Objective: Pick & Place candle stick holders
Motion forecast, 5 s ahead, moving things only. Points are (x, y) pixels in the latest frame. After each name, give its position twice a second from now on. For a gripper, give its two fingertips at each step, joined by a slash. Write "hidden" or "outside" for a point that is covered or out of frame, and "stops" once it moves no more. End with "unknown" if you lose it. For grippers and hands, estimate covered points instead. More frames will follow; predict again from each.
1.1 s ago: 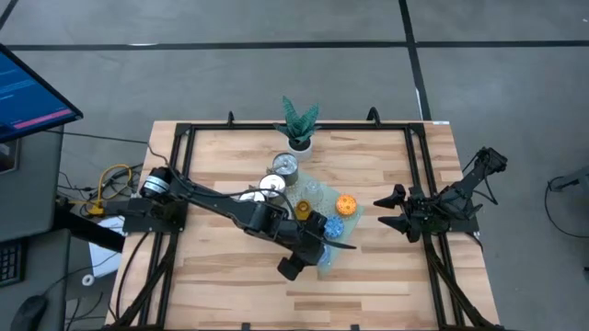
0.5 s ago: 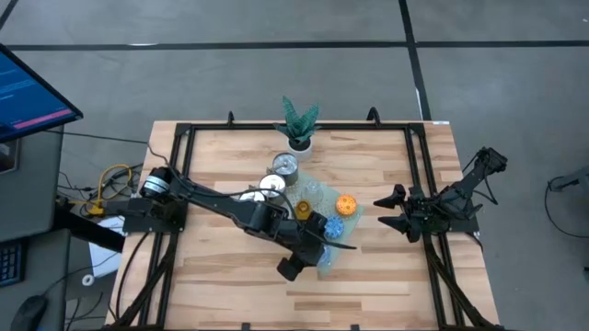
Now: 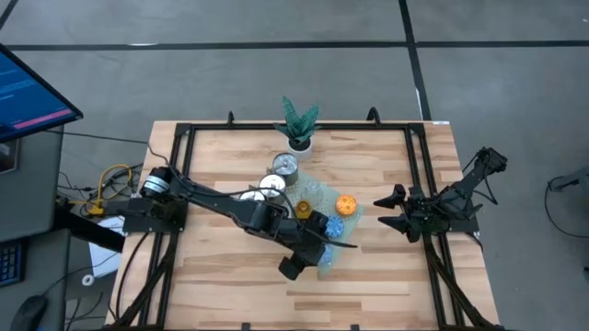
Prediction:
left gripper: (327, 242)/(315, 262) (329, 241)/(317, 266) (273, 155)/(271, 184) (227, 115)/(234, 138) (215, 142)/(225, 156) (208, 144)/(217, 157) (223, 161)/(231, 174) stops

